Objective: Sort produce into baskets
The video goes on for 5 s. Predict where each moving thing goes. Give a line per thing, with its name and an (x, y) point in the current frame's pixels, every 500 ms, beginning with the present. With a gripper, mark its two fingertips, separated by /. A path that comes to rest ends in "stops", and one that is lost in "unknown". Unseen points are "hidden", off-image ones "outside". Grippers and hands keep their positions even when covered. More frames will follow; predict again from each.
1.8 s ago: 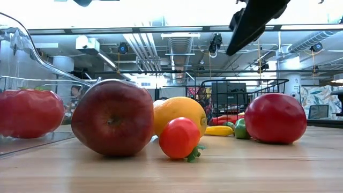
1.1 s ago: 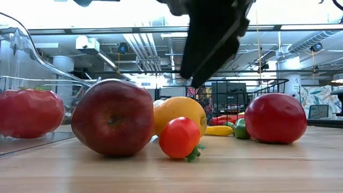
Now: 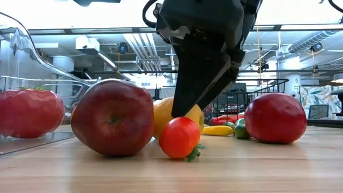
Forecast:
yellow lemon: (176, 118) (181, 98) (170, 14) hidden (133, 0) (54, 2) hidden hidden hidden hidden hidden
robot's left gripper: outside outside outside outside outside (65, 1)/outside outside outside outside outside (40, 39)/(2, 24)
robot's right gripper: (178, 119)/(189, 119) (189, 91)/(197, 97) (176, 10)/(181, 18) outside outside outside outside outside outside/(173, 8) (191, 19)/(190, 34) (239, 68)/(243, 76)

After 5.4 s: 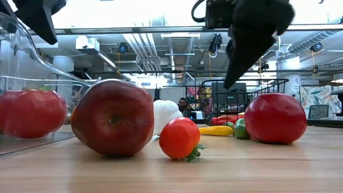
small yellow corn cob: (215, 131) (215, 131) (215, 131) (216, 130) (203, 101) (169, 35) (151, 3) (148, 2) (145, 1) (128, 49) (118, 78)
robot's left gripper: (51, 43)/(17, 34) (69, 20)/(43, 9) (81, 6)/outside (83, 18)/(66, 13) (93, 14)/(76, 8) outside outside outside outside (135, 45)/(135, 44) (125, 75)/(125, 75)
robot's right gripper: (226, 86)/(225, 89) (212, 108)/(214, 108) (215, 132)/(217, 127) (216, 133)/(216, 132) (207, 115)/(207, 115) (161, 26)/(161, 26) outside outside outside (178, 20)/(180, 23) (181, 24)/(184, 26)

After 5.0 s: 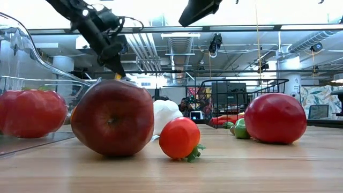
white garlic bulb: (165, 118) (165, 118) (165, 118) (165, 118) (165, 118) (165, 118) (166, 118) (169, 114) (173, 110) (192, 78) (222, 69)
robot's left gripper: (125, 75)/(125, 75) (120, 92)/(121, 92) (117, 79)/(120, 77) (122, 8)/outside outside (120, 15)/(117, 8) (118, 12)/(115, 5) (117, 9)/(113, 2) (116, 11)/(113, 5) (116, 14)/(113, 8) (116, 15)/(114, 9)
robot's right gripper: (181, 24)/(184, 26) (181, 24)/(184, 27) (185, 27)/(188, 30) (192, 21)/(198, 32) (202, 70)/(199, 72) (174, 92)/(173, 93) (165, 110)/(167, 107) (159, 121)/(163, 116) (161, 120)/(164, 117) (182, 53)/(184, 57) (225, 69)/(232, 69)

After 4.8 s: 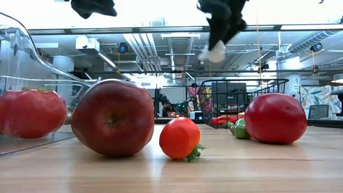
white garlic bulb: (214, 52) (234, 95) (232, 112) (232, 117) stops
large red tomato: (275, 118) (275, 118) (275, 118) (275, 118) (275, 118) (275, 118) (275, 118) (275, 118) (275, 118) (267, 109) (244, 88)
robot's left gripper: (116, 13)/(113, 7) (116, 15)/(113, 10) (117, 16)/(114, 11) (117, 18)/(115, 14) (122, 10)/(119, 5) (122, 10)/(120, 4) (123, 10)/(121, 5) (123, 11)/(120, 5) (123, 11)/(121, 5) (124, 8)/(122, 2) (125, 8)/(123, 1)
robot's right gripper: (211, 51)/(217, 52) (230, 93)/(238, 94) (227, 93)/(239, 94) (208, 44)/(221, 55) (221, 21)/(231, 40) (283, 47)/(266, 64) (287, 59)/(266, 67) (288, 85)/(268, 89) (290, 96)/(269, 100) (287, 111)/(268, 112) (280, 122)/(264, 120)

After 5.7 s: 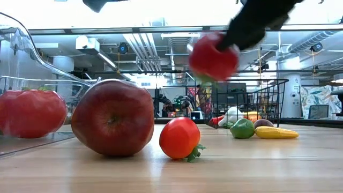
large red tomato: (213, 58) (173, 7) hidden hidden hidden hidden hidden (37, 9) (2, 37) (1, 77) (2, 95)
robot's left gripper: outside outside outside outside outside outside outside (25, 4)/outside (15, 39)/outside (8, 79)/outside (13, 81)/outside
robot's right gripper: (217, 50)/(213, 61) outside outside outside outside outside outside outside/(192, 0) outside/(192, 1) outside/(192, 2) outside/(193, 7)

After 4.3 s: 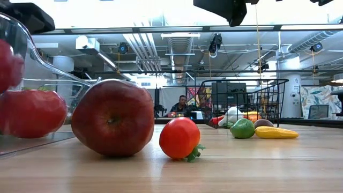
large red tomato: (1, 65) (1, 93) (4, 99) (7, 104) (11, 110) stops
small green pepper: (243, 129) (243, 129) (243, 129) (243, 129) (243, 129) (243, 129) (243, 129) (242, 129) (231, 116) (195, 73) (149, 20)
robot's left gripper: (8, 71)/outside (14, 81)/outside (14, 78)/outside (72, 30)/(43, 19) (91, 21)/(75, 22) (95, 9)/outside (98, 10)/outside (99, 10)/outside (99, 9)/outside (105, 4)/outside (127, 13)/outside
robot's right gripper: outside/(192, 1) outside/(193, 7) outside/(193, 8) (198, 19)/(202, 42) (260, 80)/(246, 83) (261, 108)/(238, 103) (252, 134)/(233, 125) (246, 132)/(235, 127) (239, 127)/(232, 124) (192, 67)/(189, 68) (143, 9)/(144, 13)

